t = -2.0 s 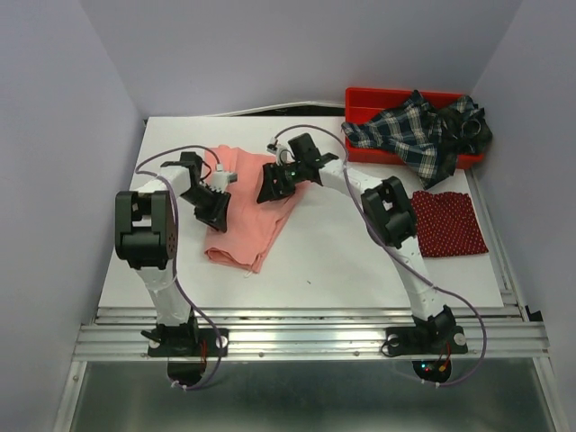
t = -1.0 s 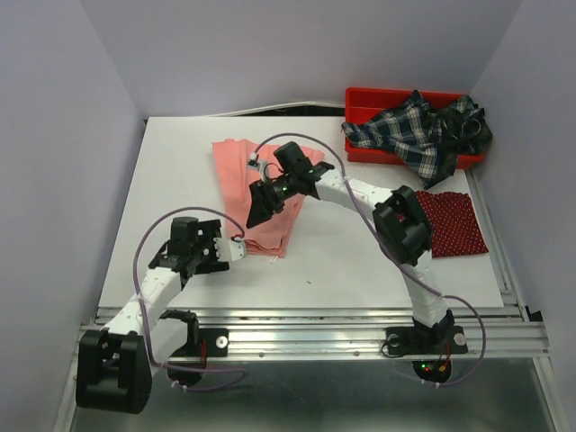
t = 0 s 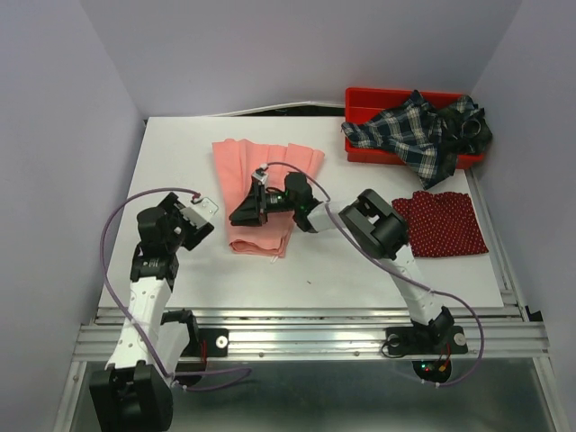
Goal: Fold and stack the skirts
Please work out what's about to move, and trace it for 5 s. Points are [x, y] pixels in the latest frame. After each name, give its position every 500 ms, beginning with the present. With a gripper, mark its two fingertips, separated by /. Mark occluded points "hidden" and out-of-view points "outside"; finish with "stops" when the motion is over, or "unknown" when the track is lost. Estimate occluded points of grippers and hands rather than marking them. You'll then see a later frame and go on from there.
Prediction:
pink skirt: [265, 193] [265, 193] [265, 193] [265, 193] [265, 193] [265, 193] [265, 193] [265, 193] [261, 196] [261, 211] [273, 220]
robot's left gripper: [171, 205]/[194, 224] [181, 214]/[197, 239] [204, 227]/[205, 254] [235, 223]/[232, 248] [251, 221]/[248, 247] [255, 224]/[255, 243] [247, 222]/[246, 243] [248, 224]/[247, 240] [246, 239]/[246, 239] [246, 254]/[246, 254] [255, 246]/[255, 246]
robot's right gripper: [229, 219]/[230, 224] [222, 234]/[225, 239] [239, 200]/[243, 204] [255, 224]/[259, 226] [255, 224]/[259, 226] [256, 224]/[259, 227] [256, 226]/[260, 227] [256, 226]/[260, 228] [256, 227]/[262, 230] [259, 172]/[271, 167] [261, 190]/[266, 187]

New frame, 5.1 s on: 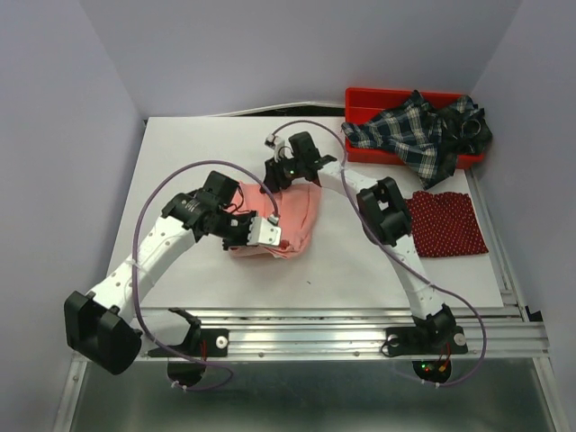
pink skirt: [275, 220] [260, 245] [259, 244] [259, 244] [259, 244] [268, 239] [294, 217] stops
robot's left gripper: [257, 243]/[257, 243] [263, 220]/[263, 220] [255, 223]/[255, 223] [245, 200]/[254, 219] [230, 182]/[247, 199] [250, 219]/[267, 231] [259, 177]/[278, 192] [280, 153]/[299, 179] [323, 234]/[325, 255] [323, 236]/[323, 237] [325, 230]/[325, 230]
robot's right gripper: [261, 192]/[264, 189] [252, 227]/[253, 225] [251, 209]/[263, 197] [294, 171]/[314, 163] [267, 237]/[277, 227] [278, 236]/[292, 235] [301, 211]/[318, 211] [354, 187]/[376, 189] [356, 220]/[374, 230] [350, 223]/[367, 235] [339, 219]/[351, 231]

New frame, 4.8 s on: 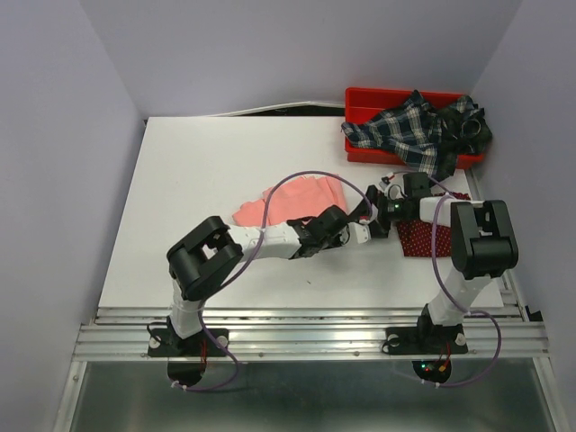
pink skirt: [294, 215] [295, 216] [295, 217] [302, 217] [311, 218] [317, 219] [334, 210] [366, 195] [429, 202] [439, 220] [436, 223]
robot's left gripper: [324, 234]/[324, 234] [326, 236]/[326, 236] [326, 235]/[326, 235] [301, 197]/[312, 211] [254, 243]/[274, 242] [268, 240]/[287, 234] [301, 231]/[302, 231] [338, 208]/[338, 208] [394, 209]/[395, 209] [399, 230]/[400, 231] [379, 223]/[399, 232]
robot's right gripper: [346, 220]/[359, 233] [330, 217]/[339, 229] [320, 217]/[327, 228] [328, 224]/[329, 225] [342, 229]/[344, 229] [344, 230]/[347, 230] [356, 222]/[359, 222] [389, 203]/[392, 202] [462, 211]/[467, 211] [464, 235]/[468, 235] [469, 221]/[497, 224]

